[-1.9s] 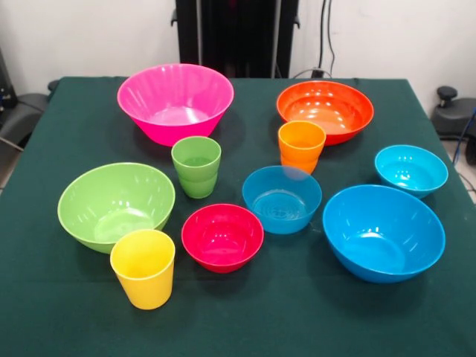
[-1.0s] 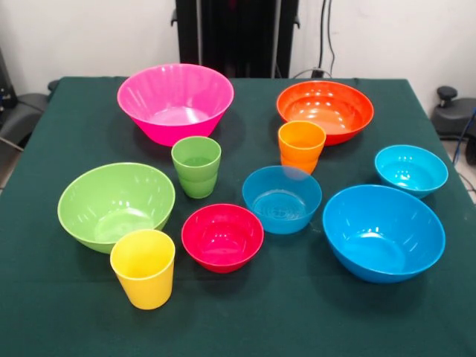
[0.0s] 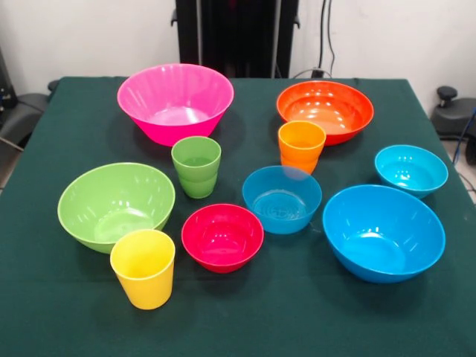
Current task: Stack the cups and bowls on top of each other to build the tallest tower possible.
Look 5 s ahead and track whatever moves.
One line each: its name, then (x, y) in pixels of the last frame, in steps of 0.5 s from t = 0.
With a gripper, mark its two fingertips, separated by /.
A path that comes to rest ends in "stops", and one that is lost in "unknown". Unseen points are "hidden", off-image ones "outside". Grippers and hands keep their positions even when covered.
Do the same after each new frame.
gripper: outside outside outside (389, 7)/(358, 9) outside outside outside outside outside outside outside

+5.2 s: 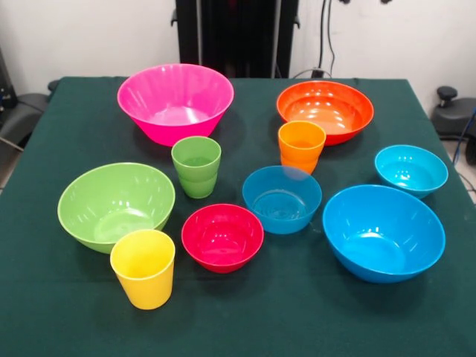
gripper: outside (360, 11)/(330, 11) outside outside outside outside outside outside outside outside outside

